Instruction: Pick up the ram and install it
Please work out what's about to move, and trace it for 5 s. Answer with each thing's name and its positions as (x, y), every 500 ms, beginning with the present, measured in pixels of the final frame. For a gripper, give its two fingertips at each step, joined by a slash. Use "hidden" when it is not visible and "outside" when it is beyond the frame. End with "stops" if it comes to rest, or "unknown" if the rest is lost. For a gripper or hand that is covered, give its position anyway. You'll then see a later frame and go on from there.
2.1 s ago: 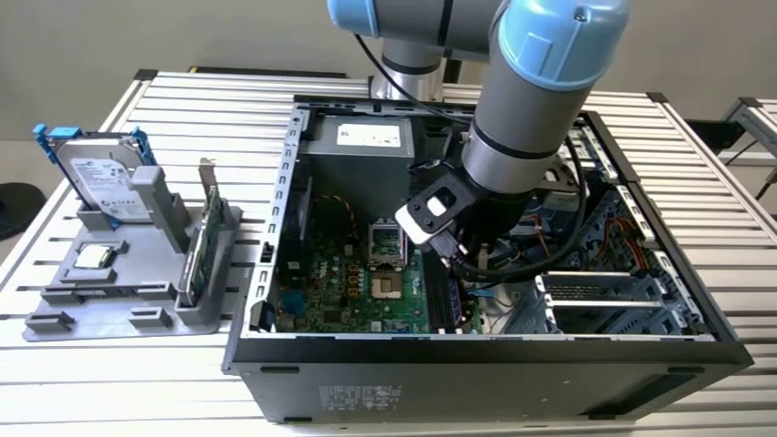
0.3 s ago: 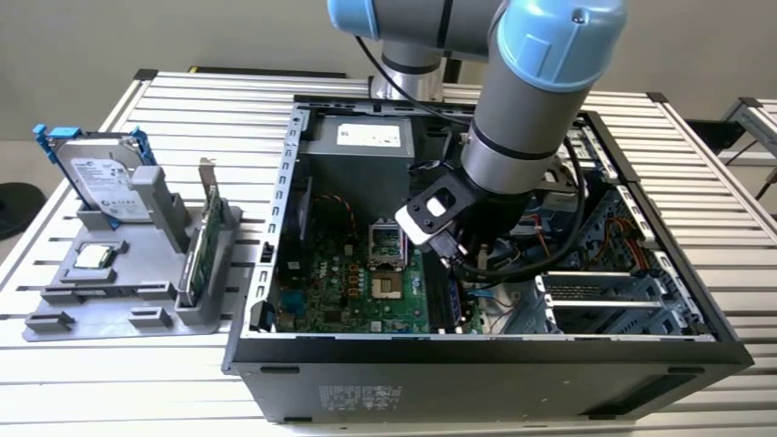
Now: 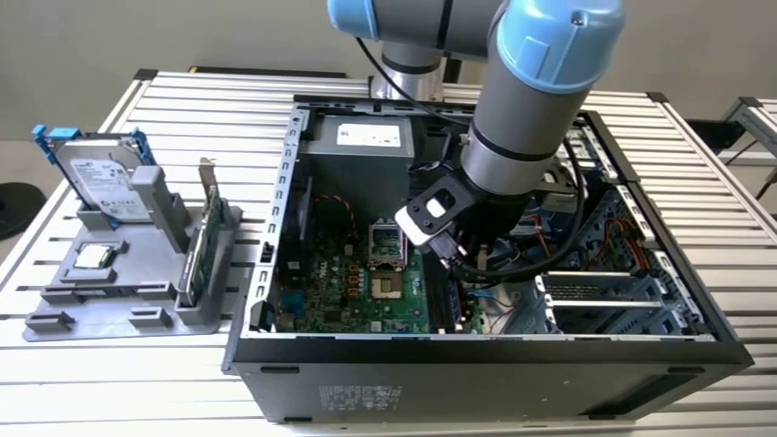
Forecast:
gripper: (455, 277)/(455, 277) (455, 278)/(455, 278) (455, 278)/(455, 278) (455, 278)/(455, 278) (455, 278)/(455, 278) (455, 278)/(455, 278) (455, 278)/(455, 278) (454, 278)/(454, 278) (454, 278)/(454, 278) (457, 271)/(457, 271) (461, 261)/(461, 261)

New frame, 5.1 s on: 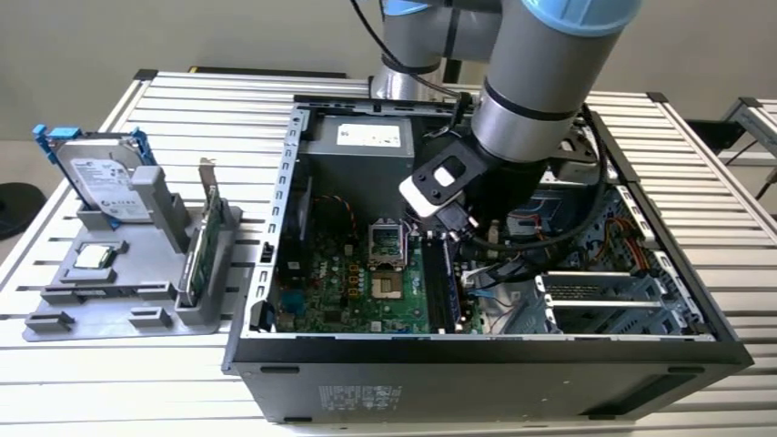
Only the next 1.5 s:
gripper: (462, 258)/(462, 258) (466, 248)/(466, 248) (470, 237)/(470, 237) (473, 227)/(473, 227)

